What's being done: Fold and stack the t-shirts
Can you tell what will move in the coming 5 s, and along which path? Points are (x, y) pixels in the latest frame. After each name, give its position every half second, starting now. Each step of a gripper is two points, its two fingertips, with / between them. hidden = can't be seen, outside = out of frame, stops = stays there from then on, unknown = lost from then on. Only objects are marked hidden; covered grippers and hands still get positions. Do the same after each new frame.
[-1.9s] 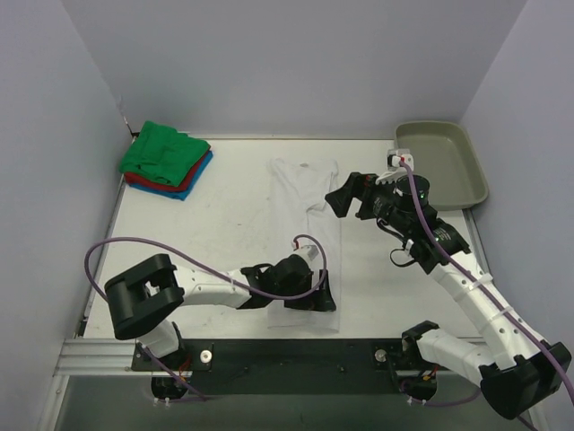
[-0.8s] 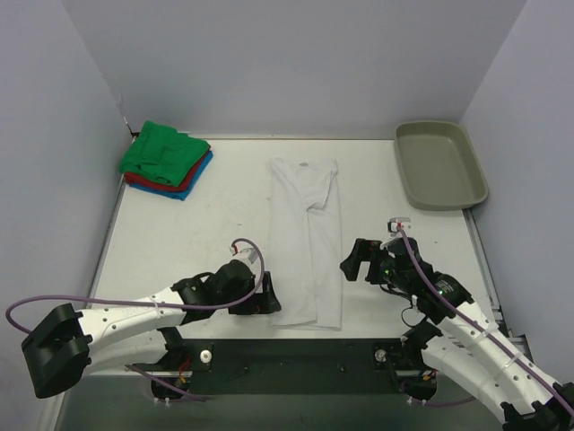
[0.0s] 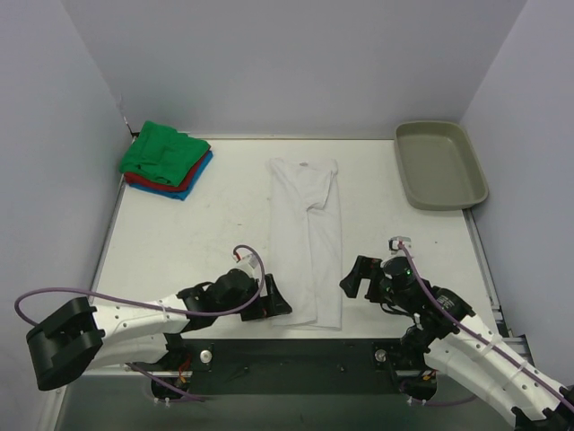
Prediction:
white t-shirt: (306, 244) (306, 244) (306, 244) (306, 244) (306, 244) (306, 244) (306, 244) (306, 237) (306, 229) (306, 222) (307, 220)
robot's left gripper: (269, 313)/(291, 309) (274, 322)/(294, 317) (279, 322)/(295, 318) (283, 322)/(290, 321) (283, 323)/(285, 322) (284, 323)/(286, 322) (284, 322)/(285, 322) (282, 322)/(284, 322) (283, 299)/(285, 299) (279, 268)/(281, 268) (286, 249)/(288, 249)
robot's right gripper: (341, 284)/(367, 286) (338, 286)/(366, 289) (335, 290)/(362, 292) (336, 294)/(362, 296) (330, 308)/(354, 311) (321, 317)/(338, 319) (332, 321)/(336, 321) (336, 320)/(336, 320) (328, 301)/(328, 301) (337, 266)/(337, 266) (339, 251)/(339, 251)

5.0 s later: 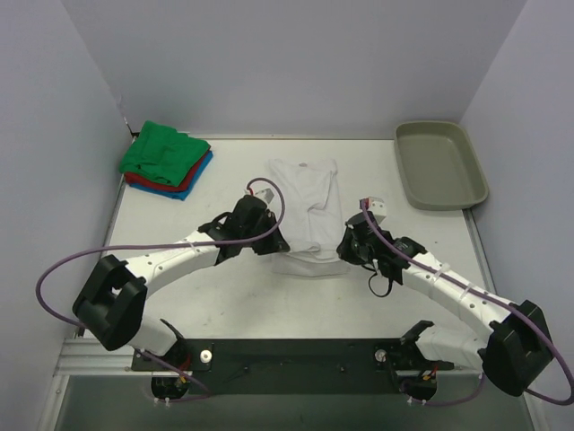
robot's left gripper: (287, 247)/(289, 247) (285, 233)/(287, 232) (285, 225)/(286, 224) (272, 217)/(293, 208) (274, 209)/(295, 200) (291, 251)/(309, 243) (297, 256)/(311, 250) (295, 264)/(307, 257) (295, 264)/(306, 258) (300, 253)/(312, 247) (298, 256)/(311, 250)
robot's right gripper: (339, 250)/(339, 250) (338, 229)/(338, 229) (334, 222)/(334, 222) (326, 212)/(343, 218) (321, 200)/(346, 207) (324, 209)/(350, 215) (317, 212)/(342, 218) (294, 214)/(315, 224) (284, 222)/(304, 235) (286, 219)/(306, 231) (290, 216)/(310, 229)

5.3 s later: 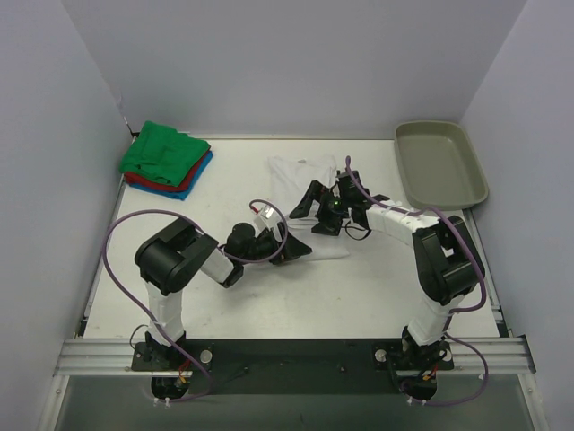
white t-shirt: (308, 209) (308, 209) (308, 206) (309, 191) (309, 191) (309, 191) (309, 191) (309, 191) (304, 199) (304, 220) (301, 236)
robot's left gripper: (299, 253)/(311, 248) (299, 254)/(310, 250) (298, 255)/(309, 250) (298, 255)/(309, 251) (297, 256)/(309, 251) (302, 197)/(323, 194) (291, 228)/(316, 226) (291, 229)/(316, 228) (286, 239)/(312, 239) (280, 269)/(307, 271) (271, 290)/(300, 292)
robot's right gripper: (290, 216)/(310, 230) (286, 222)/(306, 235) (286, 212)/(306, 225) (284, 178)/(304, 190) (291, 176)/(312, 186) (319, 184)/(346, 188) (330, 213)/(358, 216) (333, 226)/(362, 228) (329, 236)/(357, 235) (325, 273)/(356, 270) (329, 282)/(360, 279)

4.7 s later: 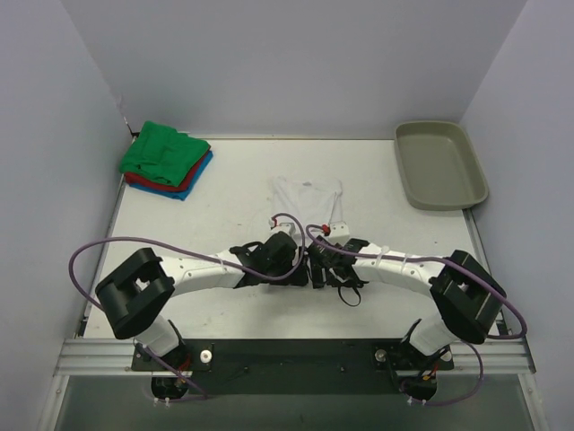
white t-shirt: (306, 232) (296, 241) (293, 244) (293, 244) (293, 244) (293, 244) (293, 244) (293, 244) (293, 247) (291, 253) (291, 254)
robot's left gripper: (280, 279)/(307, 280) (266, 284)/(295, 285) (243, 309)/(267, 304) (258, 307)/(277, 300) (266, 302)/(275, 298) (267, 300)/(267, 300) (267, 299)/(267, 299) (267, 299)/(267, 299) (265, 299)/(265, 299) (257, 302)/(257, 302) (258, 310)/(258, 310)
robot's right gripper: (323, 283)/(354, 280) (331, 270)/(363, 269) (337, 266)/(369, 267) (338, 272)/(370, 272) (339, 273)/(369, 275) (331, 277)/(359, 278) (329, 291)/(352, 296) (327, 291)/(340, 295) (330, 291)/(330, 291) (328, 291)/(328, 291) (328, 299)/(328, 299)

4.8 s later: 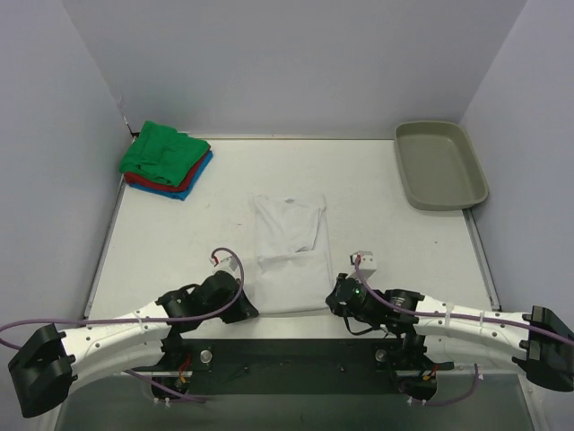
white t-shirt: (291, 257) (292, 248) (294, 240) (292, 228) (287, 213) (283, 206) (286, 226) (296, 258) (297, 256) (297, 252) (297, 246)
robot's left gripper: (257, 312)/(257, 312) (264, 282)/(264, 282) (259, 251)/(259, 251) (265, 227)/(265, 227) (255, 205)/(255, 205) (255, 206)/(255, 206) (272, 265)/(272, 265) (267, 314)/(267, 314) (269, 311)/(269, 311) (266, 260)/(266, 260) (267, 233)/(267, 233)
robot's right gripper: (328, 300)/(328, 300) (325, 277)/(325, 277) (336, 243)/(336, 243) (318, 213)/(318, 213) (314, 184)/(314, 184) (312, 195)/(312, 195) (322, 255)/(322, 255) (337, 307)/(337, 307) (325, 304)/(325, 304) (328, 254)/(328, 254) (328, 225)/(328, 225)

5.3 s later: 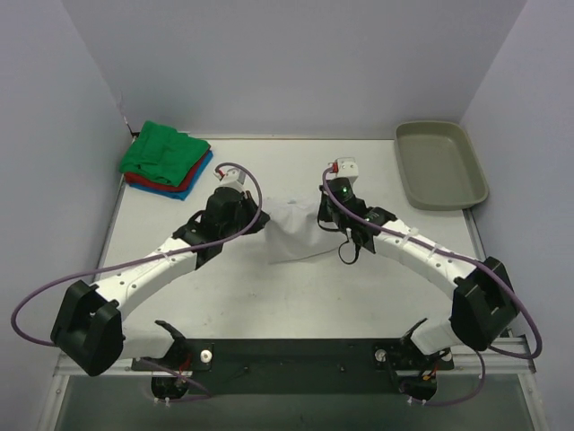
white t-shirt: (300, 231) (300, 227) (297, 217) (297, 217) (298, 219) (299, 221) (300, 240) (300, 261) stops
robot's left gripper: (268, 216)/(268, 216) (265, 217)/(265, 217) (245, 208)/(266, 195) (269, 189)/(291, 178) (309, 210)/(319, 201) (309, 232)/(316, 223) (315, 272)/(327, 271) (297, 250)/(313, 257) (244, 241)/(263, 237) (241, 243)/(260, 237) (241, 244)/(259, 239)
robot's right gripper: (324, 203)/(324, 203) (316, 195)/(316, 195) (298, 184)/(325, 186) (308, 169)/(337, 171) (338, 170)/(362, 180) (340, 183)/(363, 193) (326, 198)/(352, 204) (322, 208)/(347, 214) (289, 240)/(310, 244) (274, 246)/(295, 252) (292, 223)/(307, 235)

